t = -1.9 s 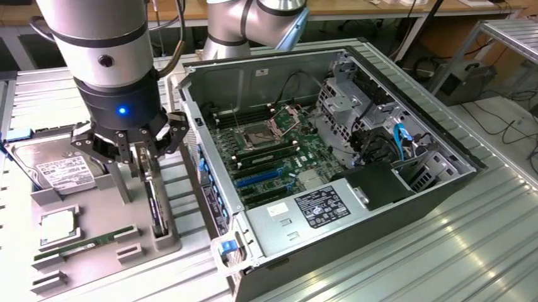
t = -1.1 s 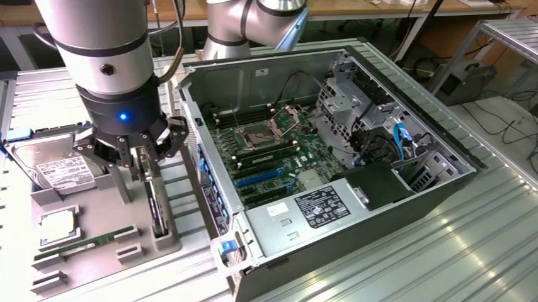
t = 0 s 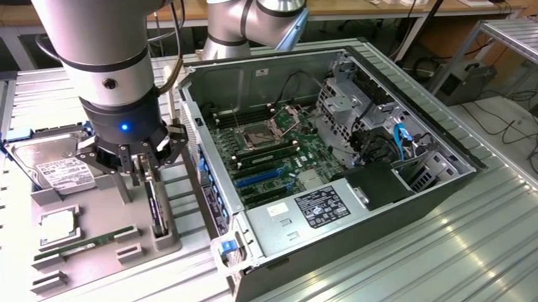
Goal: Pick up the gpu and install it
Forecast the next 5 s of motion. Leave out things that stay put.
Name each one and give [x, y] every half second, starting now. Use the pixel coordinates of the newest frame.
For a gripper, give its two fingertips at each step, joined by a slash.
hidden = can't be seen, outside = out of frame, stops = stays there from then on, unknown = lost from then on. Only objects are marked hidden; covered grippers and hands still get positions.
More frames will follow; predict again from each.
gripper: [205, 163]/[189, 165] [205, 163]/[189, 165] [205, 165]/[189, 166] [205, 167]/[190, 169] [206, 170]/[190, 172] [206, 173]/[190, 175] stops

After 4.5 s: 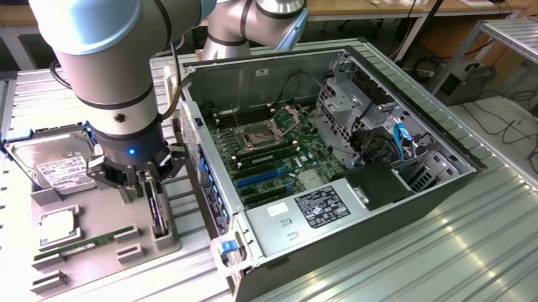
graphics card: [154, 195] [153, 195] [153, 195] [153, 195] [153, 194] [152, 193] [152, 192] [151, 184] [149, 177] [148, 169] [148, 161]
gripper: [205, 176]/[190, 177] [205, 176]/[190, 177] [202, 176]/[193, 177] [202, 176]/[193, 177] [202, 176]/[192, 177] [202, 175]/[192, 176] [201, 172]/[192, 173] [201, 165]/[191, 166] [200, 153]/[190, 154] [201, 143]/[190, 144] [204, 132]/[193, 133]

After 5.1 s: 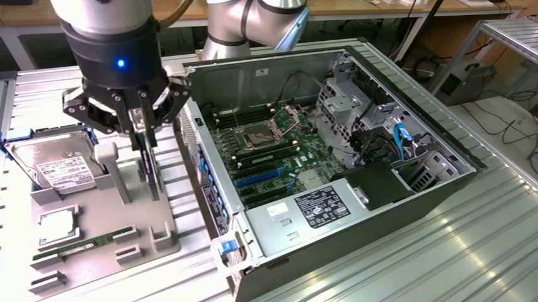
graphics card: [148, 159] [154, 145] [168, 129] [184, 116] [204, 110] [224, 108] [241, 109] [250, 110] [256, 111] [261, 112] [263, 112]
gripper: [205, 129]/[194, 131] [212, 117]/[200, 118] [222, 105]/[211, 106] [240, 91]/[228, 92] [258, 87]/[246, 87] [274, 86]/[263, 86] [289, 89]/[278, 89] [304, 93]/[293, 93] [310, 95]/[300, 96] stops

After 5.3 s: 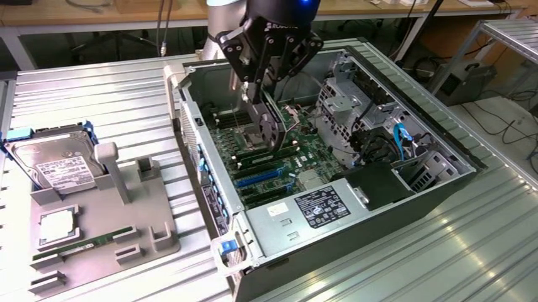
graphics card: [264, 112] [276, 111] [287, 110] [292, 111] stops
gripper: [311, 95]/[301, 96] [321, 96]/[311, 97] [335, 100]/[326, 100] [341, 102]/[332, 103] [342, 104]/[334, 105] [342, 104]/[334, 105] [342, 104]/[334, 105] [343, 104]/[334, 105] [345, 104]/[337, 106] stops

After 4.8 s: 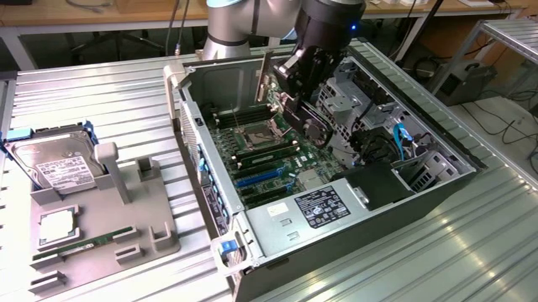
graphics card: [297, 112] [296, 112] [295, 113] [293, 114] [292, 115] [290, 118] [288, 120] [286, 122] [285, 124] [284, 126] [283, 128]
gripper: [344, 106]/[338, 109] [344, 107]/[338, 110] [343, 108]/[338, 112] [342, 109]/[338, 114] [340, 111]/[337, 116] [339, 113]/[337, 119] [337, 116]/[336, 122] [336, 118]/[335, 124] [335, 120]/[335, 126] [333, 121]/[335, 128] [332, 123]/[335, 130]

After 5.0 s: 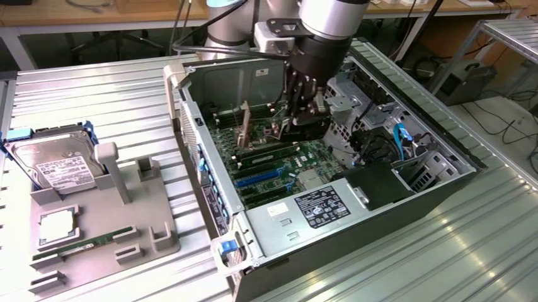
graphics card: [283, 128] [282, 131] [278, 135] [273, 139] [272, 144] [271, 148] [271, 148] [271, 148] [265, 155] [260, 161] [255, 167]
gripper: [332, 123]/[335, 130] [331, 125]/[335, 131] [326, 128]/[330, 135] [319, 134]/[322, 141] [318, 141]/[321, 147] [318, 141]/[321, 148] [317, 141]/[321, 148] [317, 142]/[321, 149] [312, 146]/[315, 152] [304, 157]/[307, 163] [302, 158]/[305, 165]

